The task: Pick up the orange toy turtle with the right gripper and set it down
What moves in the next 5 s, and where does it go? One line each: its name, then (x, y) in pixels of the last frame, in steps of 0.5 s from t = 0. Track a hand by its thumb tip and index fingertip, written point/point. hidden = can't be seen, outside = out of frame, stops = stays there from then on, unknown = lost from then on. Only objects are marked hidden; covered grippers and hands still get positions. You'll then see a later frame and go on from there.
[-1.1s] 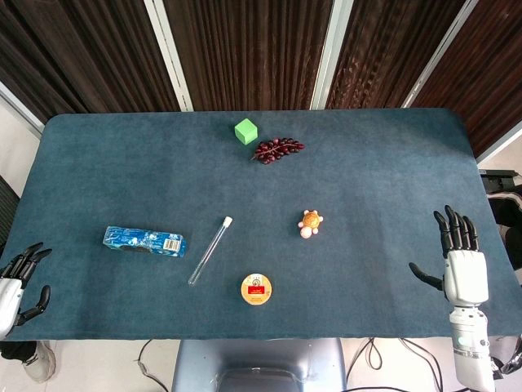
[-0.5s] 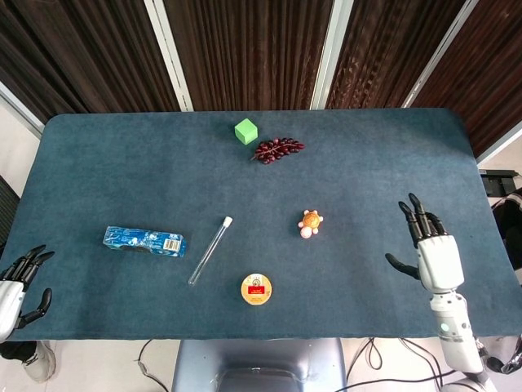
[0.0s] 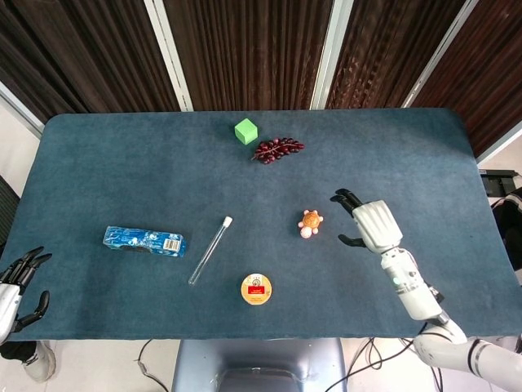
orange toy turtle: (310, 223) (310, 223) (310, 223) (312, 224) (315, 226) (317, 227) (316, 228) (316, 228) (317, 228) (321, 229) (323, 230)
right robot hand: (339, 236)/(330, 199) (322, 228)/(317, 203) (316, 232)/(312, 209) (316, 231)/(314, 216) (318, 229)/(319, 221) (321, 232)/(321, 217) (325, 239)/(317, 195) (321, 238)/(315, 212) (316, 237)/(314, 223) (317, 234)/(322, 228) (319, 236)/(322, 228)

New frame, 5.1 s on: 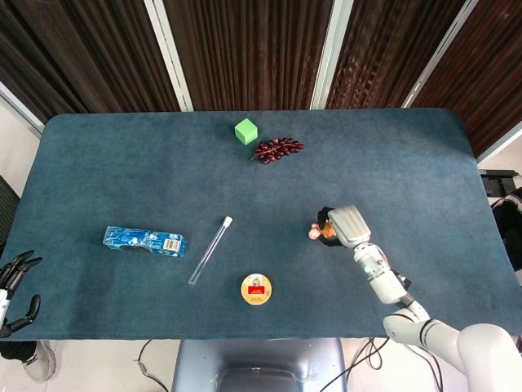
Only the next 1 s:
right robot hand: (319, 236)/(321, 228) (334, 252)/(328, 207) (388, 265)/(393, 212)

